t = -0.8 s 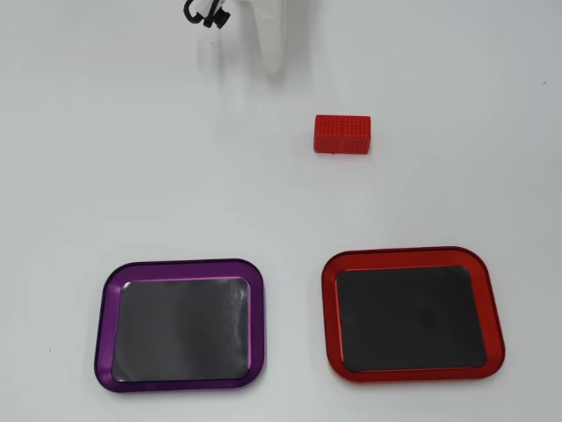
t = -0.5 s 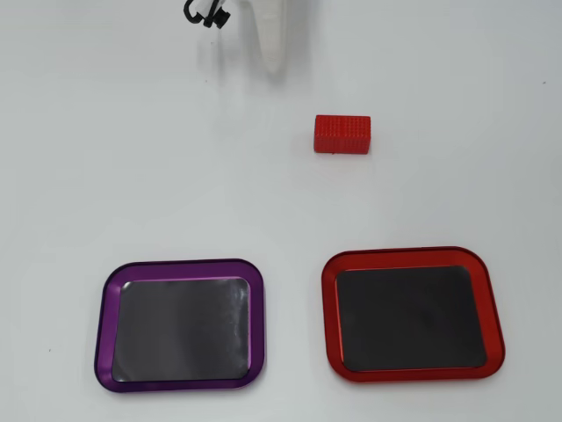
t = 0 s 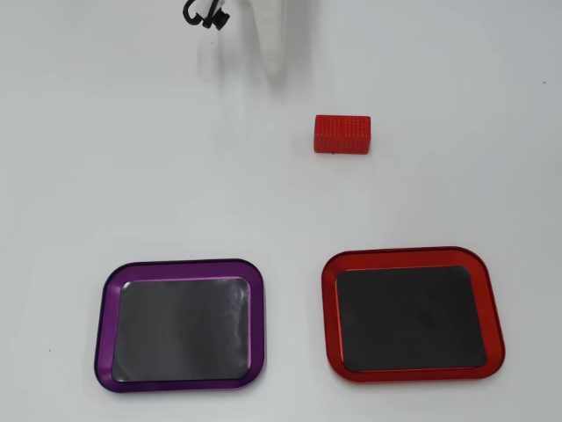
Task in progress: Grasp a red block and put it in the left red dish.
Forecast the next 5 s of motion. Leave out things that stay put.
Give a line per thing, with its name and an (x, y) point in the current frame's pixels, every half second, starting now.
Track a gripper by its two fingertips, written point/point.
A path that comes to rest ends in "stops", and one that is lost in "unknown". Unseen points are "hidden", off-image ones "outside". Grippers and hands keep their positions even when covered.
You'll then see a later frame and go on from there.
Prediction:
red block: (342, 134) (342, 134) (342, 134) (342, 134) (342, 134) (342, 134) (342, 122) (362, 116) (420, 123) (457, 238) (453, 283)
gripper: (271, 58)/(271, 59) (269, 39)/(269, 39) (338, 46)/(358, 83) (341, 79)/(360, 120) (323, 94)/(337, 135) (323, 96)/(337, 135) (324, 95)/(329, 109) (347, 95)/(351, 101) (409, 111)/(416, 111) (437, 230)/(443, 233) (429, 266)/(435, 270)

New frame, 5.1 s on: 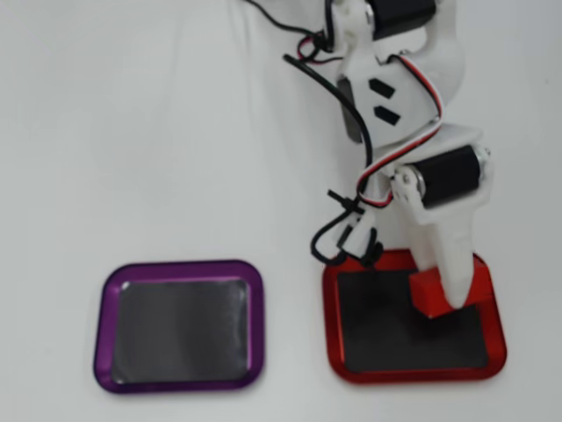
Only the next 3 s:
red block: (450, 288) (443, 309) (438, 323) stops
gripper: (429, 266)/(436, 271) (408, 242)/(431, 264) (392, 64)/(421, 75) outside (281, 47)/(287, 54) (279, 50)/(280, 66) (279, 46)/(279, 48)

